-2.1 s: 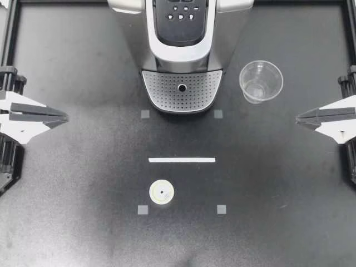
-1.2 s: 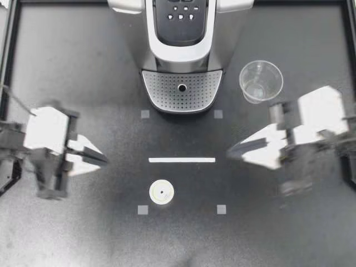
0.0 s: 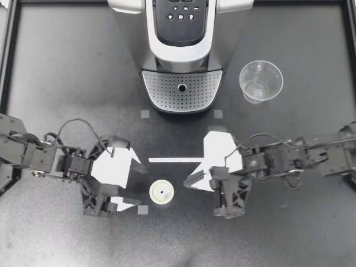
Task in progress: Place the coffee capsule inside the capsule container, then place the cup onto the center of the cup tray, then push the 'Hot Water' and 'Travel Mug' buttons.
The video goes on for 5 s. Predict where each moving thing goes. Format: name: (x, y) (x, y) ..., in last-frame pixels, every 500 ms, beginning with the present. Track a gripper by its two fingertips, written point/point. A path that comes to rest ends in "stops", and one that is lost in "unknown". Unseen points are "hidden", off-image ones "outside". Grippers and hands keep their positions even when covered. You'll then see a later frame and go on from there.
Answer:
white coffee capsule: (161, 192) (162, 191) (162, 191) (162, 191) (162, 190) (159, 189) (156, 187) stops
coffee machine lid with silver handle: (181, 26) (181, 26) (181, 26) (181, 26) (181, 26) (181, 26) (181, 26) (181, 26) (180, 15) (180, 8) (180, 5)
robot's left gripper: (146, 170)/(139, 208) (156, 172)/(147, 210) (164, 174)/(156, 212) (167, 175)/(159, 212) (168, 181)/(163, 207) (165, 181)/(160, 205) (160, 179)/(155, 203) stops
robot's right gripper: (187, 183)/(187, 182) (181, 186)/(181, 185) (178, 188)/(178, 188) (177, 189)/(177, 188) (175, 189)/(175, 188) (183, 182)/(183, 181) (182, 101)/(183, 100) (191, 62)/(191, 62) (194, 42)/(194, 41) outside outside

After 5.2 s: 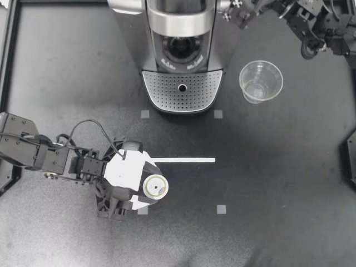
white coffee capsule: (156, 187) (166, 174) (172, 147) (173, 101) (174, 55) (176, 55) (178, 53) (180, 51) stops
robot's left gripper: (161, 178)/(156, 203) (169, 177)/(164, 203) (178, 115)/(169, 146) (179, 57)/(177, 88) (175, 43)/(176, 73) (178, 42)/(179, 72) (180, 36)/(180, 79) (178, 33)/(179, 77) (157, 83)/(161, 127) (138, 143)/(137, 155) (136, 142)/(135, 152)

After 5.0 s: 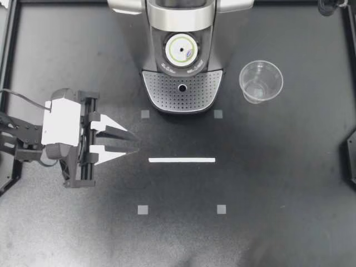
clear plastic cup: (260, 82) (260, 82) (260, 82) (260, 82) (260, 82) (260, 82) (260, 82) (260, 82) (258, 85) (248, 87) (218, 84)
coffee machine lid with silver handle: (181, 2) (181, 10) (181, 18) (181, 25) stops
robot's left gripper: (136, 142)/(135, 152) (136, 140)/(135, 151) (136, 140)/(135, 150) (136, 140)/(135, 151) (136, 141)/(135, 151) (136, 144)/(135, 154) (135, 144)/(135, 155) (135, 145)/(134, 155) (134, 145)/(134, 155) (133, 145)/(133, 156) (131, 147)/(130, 158)
robot's right gripper: outside outside outside (211, 16)/(211, 15) (277, 66)/(278, 66) (295, 80)/(299, 80) (283, 82)/(298, 82) (277, 84)/(291, 83) (282, 83)/(285, 83) (269, 82)/(271, 82) (232, 76)/(233, 76)

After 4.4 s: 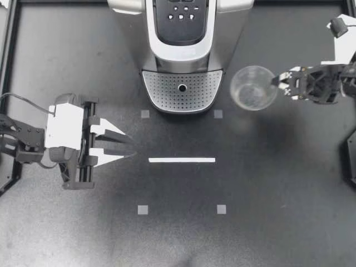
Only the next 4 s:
clear plastic cup: (254, 88) (224, 85) (194, 81) (189, 82) (184, 80) stops
robot's left gripper: (133, 145)/(133, 155) (131, 147)/(131, 157) (130, 147)/(129, 158) (128, 148)/(127, 158) (128, 148)/(127, 158) (128, 148)/(127, 158) (128, 148)/(127, 158) (126, 145)/(126, 154) (131, 140)/(131, 150)
robot's right gripper: (276, 81)/(278, 81) (239, 77)/(240, 78) (215, 72)/(217, 73) (211, 74)/(213, 74) (206, 71)/(208, 72) (200, 71)/(212, 73) (215, 74)/(228, 74) (228, 122)/(235, 106) (225, 153)/(225, 130)

